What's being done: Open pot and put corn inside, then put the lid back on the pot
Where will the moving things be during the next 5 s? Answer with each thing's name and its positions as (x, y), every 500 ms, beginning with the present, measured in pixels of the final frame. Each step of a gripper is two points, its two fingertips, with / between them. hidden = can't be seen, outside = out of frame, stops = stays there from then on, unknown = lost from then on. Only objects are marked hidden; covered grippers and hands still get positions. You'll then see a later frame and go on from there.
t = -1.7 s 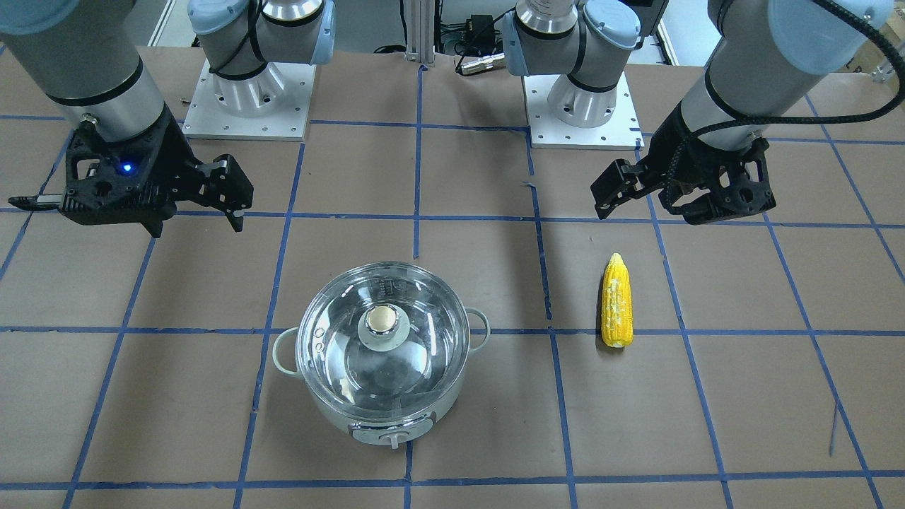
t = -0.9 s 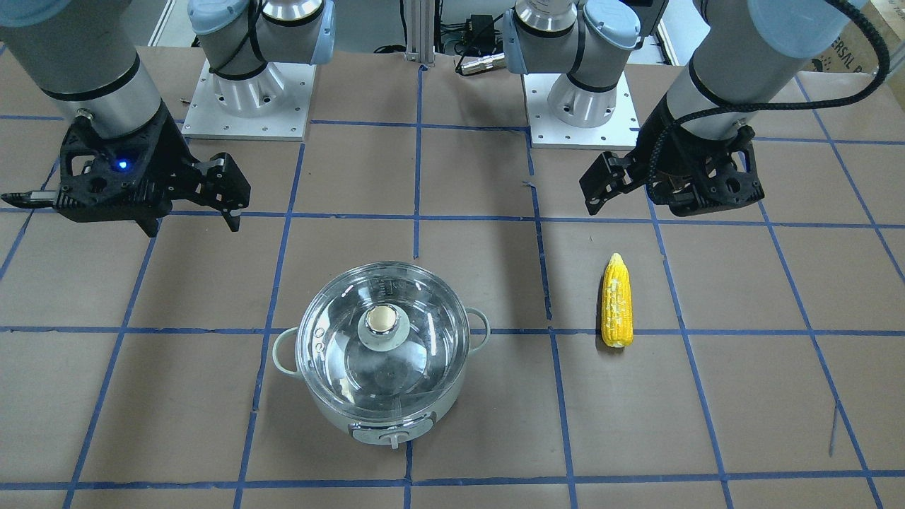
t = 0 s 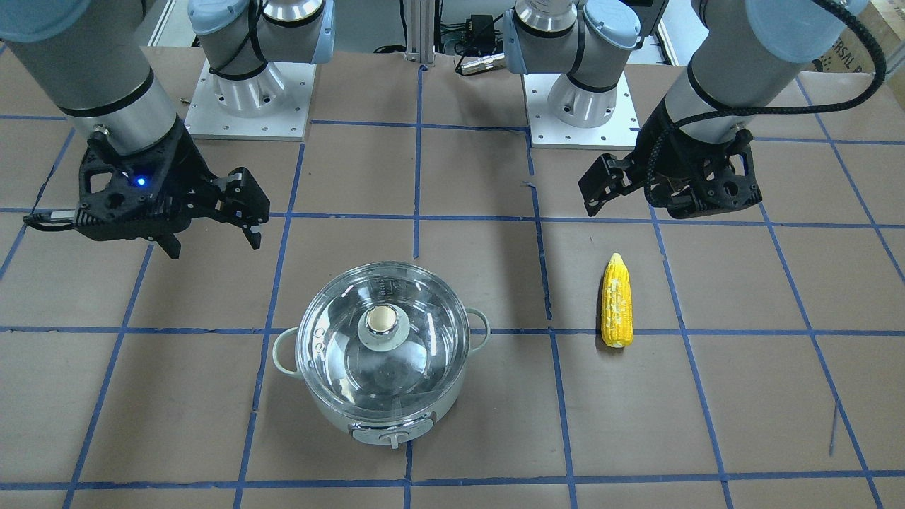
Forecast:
robot's left gripper: (651, 201)/(591, 211) (650, 206)/(591, 216) (651, 207)/(592, 217) (651, 207)/(592, 214) (657, 235)/(600, 239) (646, 295)/(591, 292) (643, 321)/(592, 312) (655, 323)/(605, 314) (649, 321)/(600, 314) stops
robot's right gripper: (265, 248)/(191, 257) (333, 277)/(265, 291) (380, 312)/(315, 323) (402, 324)/(341, 334) (408, 332)/(349, 342) (408, 333)/(352, 343) (405, 331)/(353, 341) (403, 332)/(358, 340) (396, 334)/(365, 340) (397, 334)/(366, 341) (409, 325)/(351, 337)

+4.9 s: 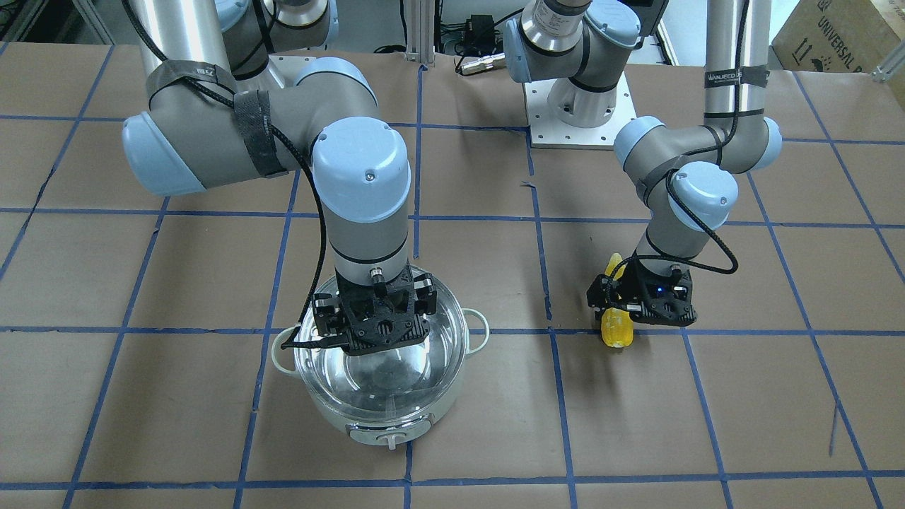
glass pot lid: (380, 341) (380, 342) (379, 343) (363, 347) (340, 353) (279, 347) (216, 340) (157, 334) (163, 333) (185, 331) (207, 329)
yellow corn cob: (617, 301) (619, 302) (621, 304) (624, 303) (626, 301) (572, 294) (516, 286) (459, 282) (411, 329) (394, 343) (376, 356)
robot's left gripper: (646, 319)/(600, 315) (641, 319)/(604, 317) (631, 320)/(619, 320) (632, 320)/(626, 319) (637, 314)/(631, 314) (612, 292)/(606, 292) (534, 277)/(528, 278) (477, 304)/(470, 306) (428, 355)/(420, 358) (445, 341)/(402, 356) (497, 349)/(438, 358)
robot's right gripper: (409, 326)/(351, 338) (409, 319)/(355, 330) (400, 323)/(366, 330) (390, 328)/(355, 335) (332, 336)/(291, 344) (219, 328)/(172, 333) (171, 316)/(123, 318) (174, 315)/(127, 317) (176, 314)/(128, 316) (179, 312)/(131, 314) (202, 310)/(155, 312)

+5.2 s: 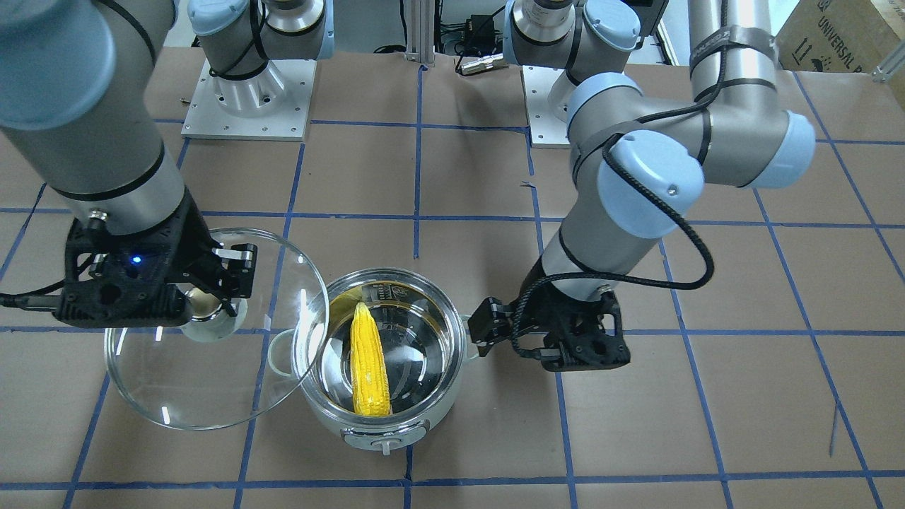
glass pot lid: (216, 328) (272, 332) (327, 337) (376, 341) (379, 343) stops
robot's left gripper: (542, 346)/(482, 349) (661, 288)/(598, 285) (699, 223)/(635, 227) (688, 202)/(628, 213) (681, 202)/(622, 210) (677, 201)/(618, 208) (664, 197)/(605, 206) (650, 199)/(594, 208) (649, 209)/(594, 218) stops
robot's right gripper: (234, 309)/(189, 311) (306, 306)/(264, 306) (375, 311)/(336, 313) (398, 317)/(361, 318) (407, 325)/(372, 326) (407, 328)/(372, 330) (403, 329)/(368, 332) (402, 331)/(368, 333) (401, 332)/(367, 334) (399, 334)/(364, 336) (398, 338)/(363, 341)

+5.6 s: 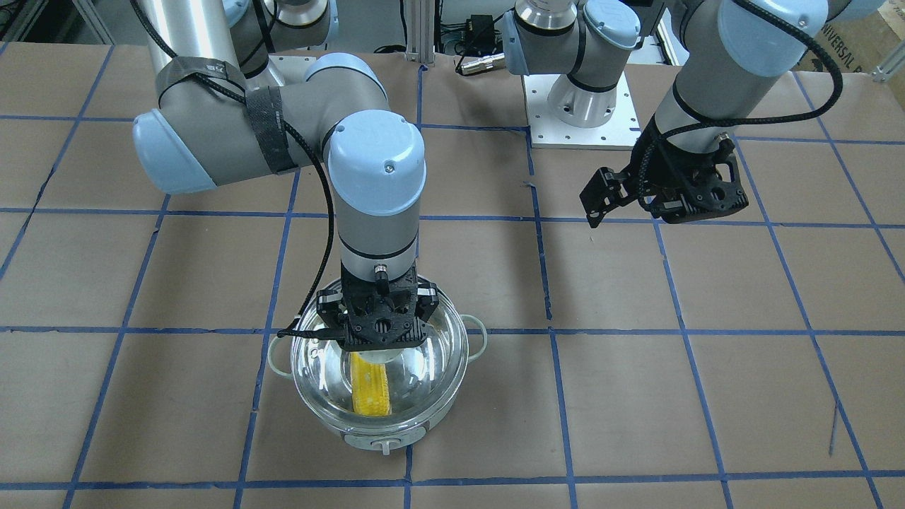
robot's right gripper: (399, 335)/(361, 338) (394, 335)/(357, 337) (396, 332)/(359, 335) (398, 329)/(361, 331) (395, 324)/(358, 327) (394, 320)/(357, 323) (392, 325)/(353, 328) (385, 352)/(338, 354) (343, 359)/(289, 365) (280, 332)/(223, 339) (245, 270)/(171, 279)

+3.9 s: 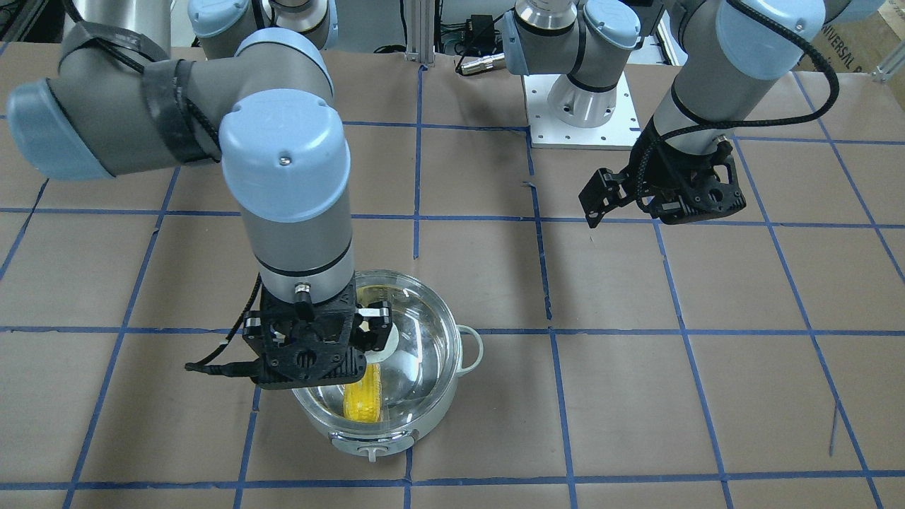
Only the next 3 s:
robot's right gripper: (356, 361)/(303, 365) (293, 340)/(236, 348) (245, 282)/(178, 291) (247, 232)/(169, 242) (253, 191)/(177, 200) (246, 174)/(171, 180) (246, 174)/(170, 180)

